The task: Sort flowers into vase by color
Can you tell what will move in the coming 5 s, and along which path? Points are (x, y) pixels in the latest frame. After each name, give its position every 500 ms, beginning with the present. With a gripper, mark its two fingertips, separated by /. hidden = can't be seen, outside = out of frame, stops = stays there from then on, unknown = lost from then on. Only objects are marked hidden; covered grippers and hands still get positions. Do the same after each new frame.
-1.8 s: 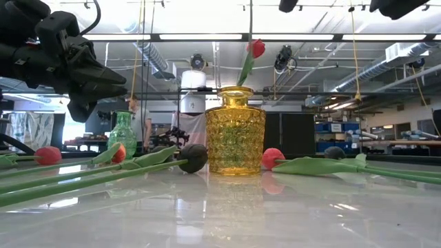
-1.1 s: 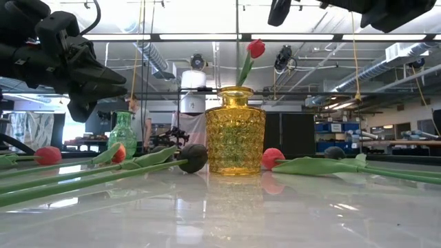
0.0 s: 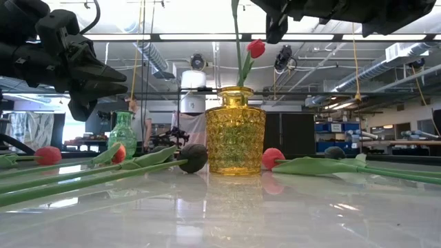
long-stemmed tulip: (238, 40) (233, 43) (229, 45) (222, 47) stops
robot's left gripper: (126, 90)/(125, 80) (126, 90)/(125, 80) (126, 90)/(125, 80) (128, 81)/(127, 69) (130, 74)/(130, 61) (121, 68)/(125, 59) (99, 104)/(107, 98) (91, 132)/(102, 128) (95, 149)/(106, 146) (95, 153)/(106, 150) (99, 157)/(110, 155)
robot's right gripper: outside outside outside/(238, 0) outside outside outside outside/(267, 10) (268, 3)/(267, 15) stops

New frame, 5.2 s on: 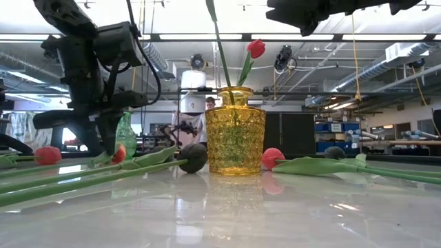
orange tulip: (77, 163) (75, 164) (85, 156) (111, 117) (149, 74) (176, 29) (174, 15) (195, 12) (216, 10) (228, 6) (234, 2)
robot's left gripper: (100, 158)/(111, 155) (96, 164)/(106, 163) (108, 161)/(108, 161) (161, 109)/(162, 108) (190, 57)/(190, 56) outside outside outside outside outside outside
robot's right gripper: (268, 4)/(267, 15) (269, 3)/(267, 14) (269, 4)/(267, 15) (270, 9)/(268, 20) (273, 20)/(270, 29) (273, 22)/(271, 31) (313, 9)/(307, 21) outside/(318, 3) outside/(316, 3) stops

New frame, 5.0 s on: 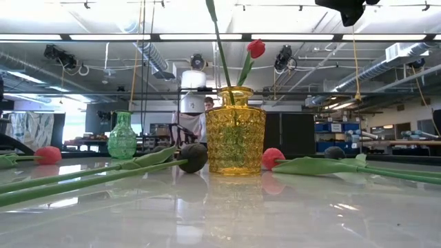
orange tulip: (234, 1) (241, 32) (240, 30) (239, 25) (247, 29) (254, 37) (250, 39) (248, 42) (247, 45) stops

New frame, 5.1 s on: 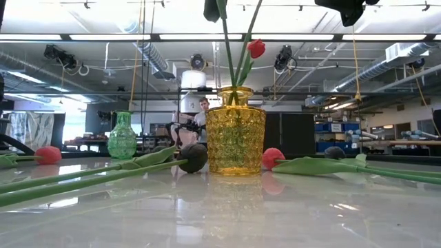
yellow glass vase: (236, 134) (222, 132) (217, 132) stops
long-stemmed tulip: (227, 47) (213, 46) (207, 45) stops
robot's left gripper: outside outside outside outside outside outside outside (120, 5)/outside outside outside outside

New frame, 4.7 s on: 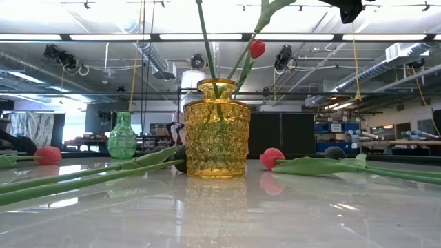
red tulip: (29, 158) (29, 158) (29, 158) (29, 158) (29, 158) (29, 158) (29, 158) (28, 159) (38, 144) (49, 125) (82, 91)
robot's left gripper: outside (165, 2)/outside (94, 76)/(76, 65) (44, 108)/(34, 99) (23, 127)/(26, 120) (15, 129)/(27, 122) (0, 146)/(18, 142) (0, 162)/(19, 159) outside/(13, 167) (23, 157)/(24, 156) (108, 73)/(109, 73)

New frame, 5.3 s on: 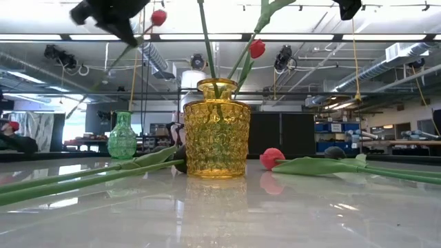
red tulip: (121, 56) (160, 48) (189, 50) (209, 56) (218, 56) (223, 60) (224, 66) (224, 71) (226, 77) (227, 83) (227, 85)
robot's left gripper: (136, 45)/(137, 44) (173, 38)/(173, 38) (195, 37)/(196, 37) (212, 49)/(213, 49) (218, 45)/(218, 45) (226, 52)/(227, 52) (226, 59)/(227, 59) (226, 63)/(226, 63) (229, 75)/(229, 74) (230, 77)/(230, 77) (229, 80)/(230, 78)

